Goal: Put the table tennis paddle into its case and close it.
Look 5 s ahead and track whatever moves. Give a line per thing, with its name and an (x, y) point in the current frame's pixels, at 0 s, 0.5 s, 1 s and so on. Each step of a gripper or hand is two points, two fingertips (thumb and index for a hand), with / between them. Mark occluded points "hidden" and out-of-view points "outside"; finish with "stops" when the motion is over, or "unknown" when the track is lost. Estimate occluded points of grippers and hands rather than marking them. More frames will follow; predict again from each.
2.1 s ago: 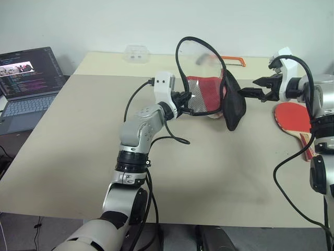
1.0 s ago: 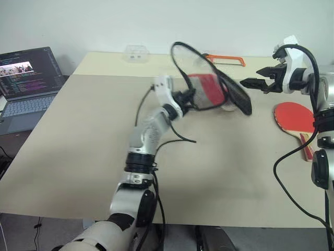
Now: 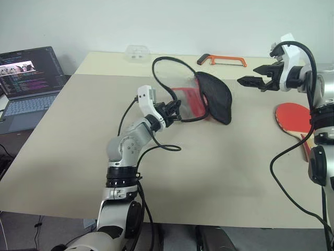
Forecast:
red and black paddle case: (196, 93) (208, 100) (218, 106) (218, 106) (218, 106) (218, 106) (216, 107) (212, 108) (208, 107) (202, 105) (199, 105)
red table tennis paddle: (299, 125) (299, 125) (299, 125) (299, 125) (299, 125) (299, 125) (295, 125) (285, 126) (271, 120) (257, 112) (253, 112)
blue and white plush keychain: (201, 98) (197, 93) (194, 88) (194, 88) (194, 88) (194, 88) (192, 89) (189, 91) (186, 91) (184, 90) (184, 90)
left gripper: (180, 101)/(181, 104) (190, 111)/(192, 119) (197, 116)/(197, 128) (169, 103)/(183, 112) (178, 105)/(187, 119) (182, 109)/(192, 122) (185, 114)/(194, 128) (185, 119)/(193, 134) (185, 119)/(193, 135) (181, 122)/(189, 138) (172, 132)/(181, 147)
right gripper: (253, 70)/(237, 80) (253, 69)/(237, 79) (253, 68)/(236, 78) (266, 76)/(263, 79) (307, 107)/(304, 109) (296, 132)/(293, 134) (287, 145)/(284, 147) (281, 146)/(279, 147) (275, 138)/(273, 140) (262, 124)/(262, 127) (257, 117)/(262, 122)

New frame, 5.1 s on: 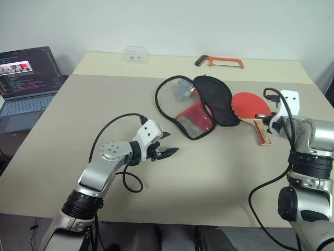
red and black paddle case: (199, 105) (199, 105) (199, 105) (195, 105) (195, 105) (196, 105) (194, 106) stops
red table tennis paddle: (253, 112) (252, 112) (252, 112) (250, 109) (250, 98) (226, 81) (211, 92) (208, 94) (209, 96) stops
left gripper: (171, 134)/(180, 149) (171, 129)/(180, 143) (171, 127)/(181, 141) (168, 125)/(177, 139) (164, 122)/(174, 136) (165, 123)/(175, 137) (165, 124)/(175, 138) (164, 125)/(174, 139) stops
right gripper: (256, 116)/(262, 121) (251, 121)/(252, 125) (247, 124)/(246, 128) (251, 121)/(249, 124) (250, 110)/(248, 113) (229, 97)/(227, 100) (218, 106)/(216, 109) (216, 108)/(214, 111) stops

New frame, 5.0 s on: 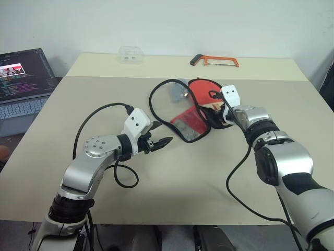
red and black paddle case: (192, 107) (193, 107) (192, 107) (192, 107) (194, 107) (205, 109) (214, 115) (217, 118) stops
red table tennis paddle: (209, 98) (209, 98) (209, 98) (209, 98) (211, 98) (222, 101) (232, 108) (236, 111) stops
blue and white plush keychain: (180, 90) (180, 90) (180, 90) (180, 90) (181, 90) (187, 90) (191, 90) (192, 89) stops
left gripper: (162, 123)/(173, 137) (162, 123)/(173, 137) (163, 123)/(174, 137) (164, 123)/(175, 138) (163, 123)/(174, 137) (164, 123)/(175, 137) (167, 123)/(177, 138) (164, 123)/(175, 136) (159, 122)/(168, 132) (172, 123)/(174, 126) (183, 122)/(185, 124)
right gripper: (217, 110)/(214, 113) (214, 101)/(218, 106) (224, 101)/(226, 105) (229, 112)/(230, 116) (228, 111)/(229, 115) (237, 113)/(238, 116) (242, 121)/(244, 124) (248, 122)/(250, 127) (258, 113)/(257, 122) (242, 105)/(232, 122) (239, 108)/(229, 125)
hand on the left: (2, 148)/(8, 152) outside outside (4, 171)/(18, 177) (3, 172)/(15, 178) outside outside outside outside outside outside

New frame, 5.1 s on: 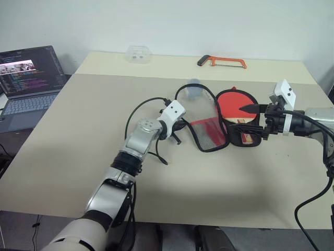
red and black paddle case: (219, 118) (235, 109) (234, 109) (238, 110) (242, 113) (240, 117) (239, 117) (236, 116) (231, 116) (230, 116) (222, 132)
red table tennis paddle: (238, 111) (239, 111) (239, 111) (239, 111) (239, 111) (239, 112) (238, 112) (236, 112) (230, 111) (229, 112) (222, 127)
blue and white plush keychain: (194, 89) (195, 89) (194, 89) (194, 89) (195, 89) (194, 90) (193, 91) (191, 91) (188, 90) (187, 91) (185, 99)
left gripper: (185, 121)/(187, 124) (225, 88)/(226, 91) (224, 95)/(226, 99) (232, 99)/(234, 106) (244, 115)/(245, 128) (238, 127)/(239, 145) (210, 125)/(217, 148) (184, 124)/(192, 147) (179, 123)/(188, 147) (176, 123)/(185, 146) (169, 134)/(175, 158)
right gripper: (239, 109)/(229, 125) (249, 98)/(237, 117) (266, 82)/(251, 99) (268, 79)/(250, 94) (268, 81)/(248, 94) (257, 107)/(243, 114) (247, 135)/(244, 137) (252, 130)/(248, 134) (235, 125)/(232, 128) (238, 131)/(235, 134) (233, 150)/(230, 153)
hand on the left: outside outside (9, 180)/(39, 182) (30, 212)/(58, 210) (42, 246)/(53, 234) outside outside outside outside outside outside

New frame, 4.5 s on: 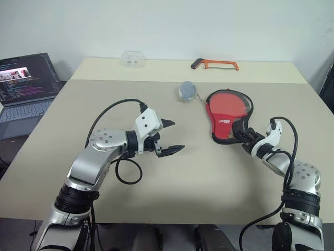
red and black paddle case: (230, 116) (222, 133) (214, 151) (207, 167) (203, 176) (201, 179) (202, 179) (204, 179) (205, 180) (206, 180) (203, 179)
red table tennis paddle: (229, 112) (221, 128) (213, 144) (206, 158) (201, 166) (200, 168) (201, 168) (203, 168) (204, 168) (205, 168) (202, 168)
blue and white plush keychain: (187, 91) (185, 100) (183, 109) (183, 117) (182, 122) (181, 125) (183, 124) (185, 124) (187, 124) (187, 124) (185, 124)
left gripper: (176, 123)/(185, 146) (168, 135)/(175, 159) (160, 147)/(164, 173) (155, 155)/(157, 181) (154, 156)/(156, 182) (154, 154)/(156, 180) (167, 145)/(172, 170) (189, 138)/(198, 161) (190, 140)/(199, 158) (179, 130)/(191, 148) (180, 112)/(191, 129)
right gripper: (238, 131)/(235, 134) (232, 151)/(229, 155) (227, 171)/(224, 175) (220, 189)/(218, 194) (214, 201)/(211, 205) (213, 204)/(210, 208) (231, 175)/(226, 186) (238, 123)/(230, 143) (215, 105)/(203, 119) (216, 99)/(204, 110) (208, 143)/(198, 156)

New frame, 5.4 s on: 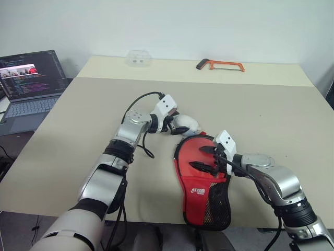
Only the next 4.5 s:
blue and white plush keychain: (186, 124) (189, 125) (193, 122) (212, 119) (229, 121) (225, 126) (225, 124) (225, 124) (223, 125) (221, 125)
left gripper: (180, 114)/(190, 129) (187, 119)/(193, 132) (189, 118)/(193, 124) (211, 115)/(213, 121) (230, 116)/(231, 124) (216, 104)/(219, 120) (196, 97)/(200, 120) (194, 131)/(197, 153) (199, 137)/(206, 158) (205, 142)/(214, 163)
right gripper: (198, 149)/(188, 163) (197, 147)/(187, 162) (197, 147)/(186, 161) (197, 146)/(186, 161) (196, 146)/(185, 161) (195, 145)/(185, 161) (204, 140)/(196, 158) (216, 129)/(210, 146) (216, 125)/(211, 138) (216, 122)/(212, 129)
hand on the left: outside outside outside outside (17, 147)/(53, 145) (1, 140)/(25, 142) outside outside outside outside

